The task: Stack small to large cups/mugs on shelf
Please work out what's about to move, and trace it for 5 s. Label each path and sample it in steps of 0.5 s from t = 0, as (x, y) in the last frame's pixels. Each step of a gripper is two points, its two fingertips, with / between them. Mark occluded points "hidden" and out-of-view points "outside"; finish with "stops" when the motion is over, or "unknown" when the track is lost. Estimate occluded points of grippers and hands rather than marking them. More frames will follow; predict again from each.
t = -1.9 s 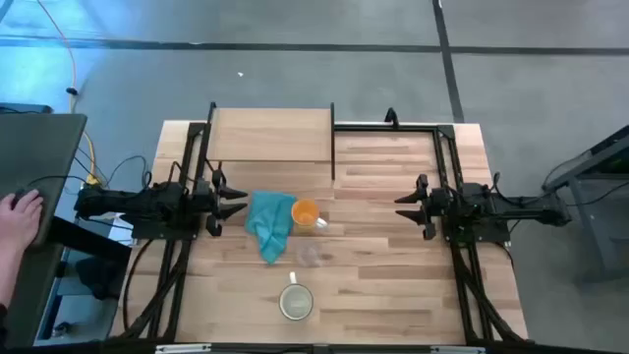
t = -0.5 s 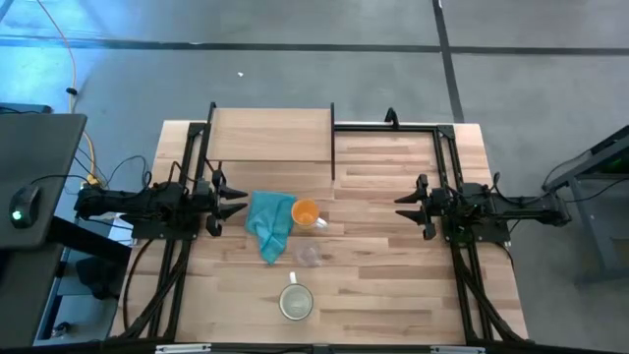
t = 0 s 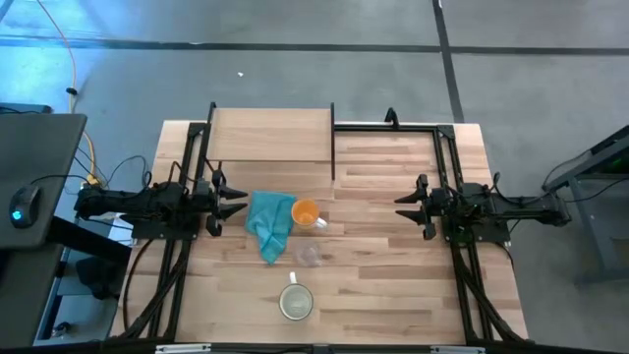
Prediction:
robot's right gripper: (395, 211)/(394, 202) (395, 211)/(394, 202) (395, 211)/(394, 202) (396, 207)/(394, 201) (395, 203)/(393, 197) (395, 202)/(393, 197) (395, 202)/(393, 197) (395, 201)/(393, 198) (395, 205)/(392, 199) (371, 210)/(371, 203) (350, 223)/(354, 217)

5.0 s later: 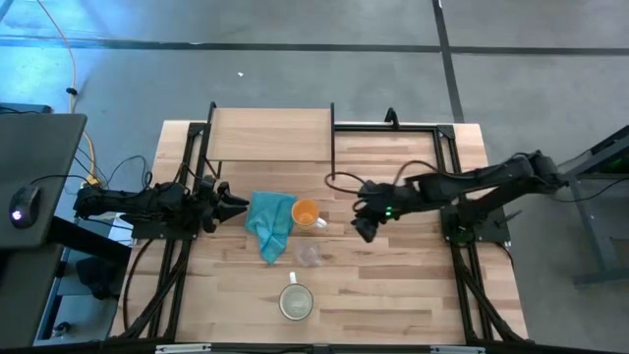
robot's right gripper: (350, 223)/(354, 217) (328, 244)/(333, 239) (317, 251)/(323, 246) (316, 249)/(322, 245) (315, 258)/(320, 252) (321, 267)/(326, 260) (320, 263)/(324, 256) (318, 264)/(322, 257) (317, 267)/(321, 260) stops

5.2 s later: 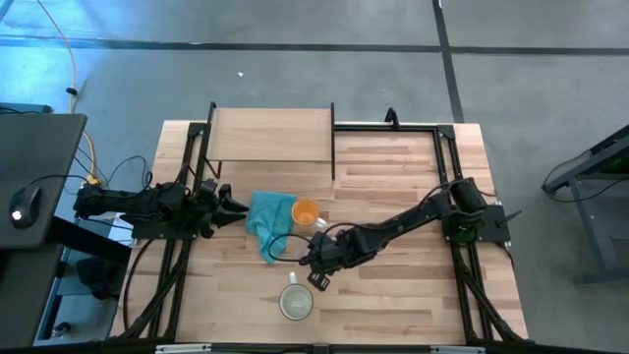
clear plastic cup: (307, 252) (305, 244) (309, 211) (313, 169) (312, 142) (310, 137) (309, 132) (309, 129) (310, 132) stops
robot's right gripper: (319, 265)/(319, 265) (320, 253)/(320, 253) (323, 213)/(323, 213) (325, 170)/(325, 170) (324, 144)/(324, 144) (316, 133)/(316, 133) (311, 133)/(311, 133) (321, 129)/(321, 128) (323, 136)/(323, 136) (323, 138)/(323, 138) (320, 141)/(321, 140)

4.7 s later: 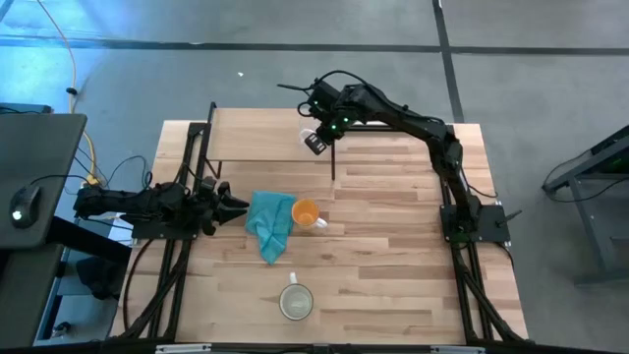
robot's left gripper: (249, 206)/(247, 212) (249, 207)/(247, 212) (249, 207)/(247, 212) (249, 207)/(247, 212) (252, 213)/(250, 216) (262, 217)/(260, 223) (265, 218)/(264, 224) (264, 224)/(262, 230) (262, 229)/(259, 235) (258, 229)/(255, 235) (251, 223)/(248, 228)
robot's right gripper: (321, 141)/(321, 140) (320, 141)/(321, 140) (318, 142)/(321, 139) (316, 138)/(319, 135) (330, 155)/(333, 151) (337, 185)/(339, 180) (344, 215)/(346, 210) (333, 223)/(335, 219) (327, 229)/(329, 225) (319, 230)/(321, 226) (320, 229)/(323, 225)

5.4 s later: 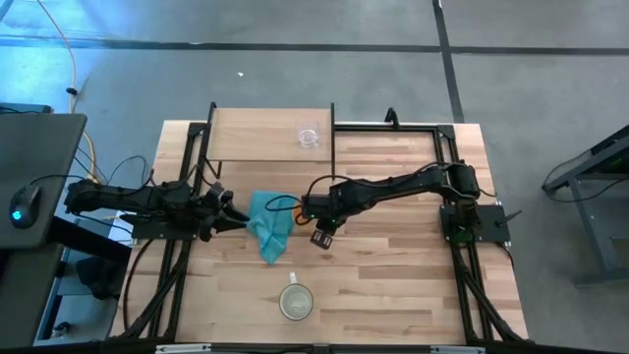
robot's right gripper: (322, 226)/(324, 222) (323, 223)/(325, 219) (324, 227)/(327, 221) (320, 225)/(322, 217) (319, 222)/(320, 214) (319, 221)/(321, 214) (318, 219)/(319, 216) (317, 220)/(318, 217) (314, 220)/(314, 220) (312, 218)/(313, 217) (312, 215)/(312, 214)

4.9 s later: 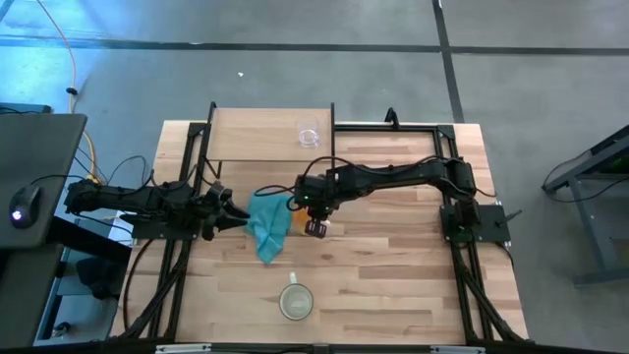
orange mug with white handle: (305, 217) (304, 220) (304, 221) (305, 221) (305, 221) (304, 221) (304, 221) (303, 219) (297, 211) (292, 202) (289, 198)
robot's right gripper: (309, 214)/(309, 214) (313, 213)/(313, 212) (323, 216)/(323, 213) (322, 219)/(323, 211) (322, 224)/(322, 216) (320, 222)/(320, 218) (320, 221)/(320, 220) (320, 221)/(320, 220) (317, 219)/(317, 218) (311, 213)/(311, 213) (302, 184)/(302, 183)

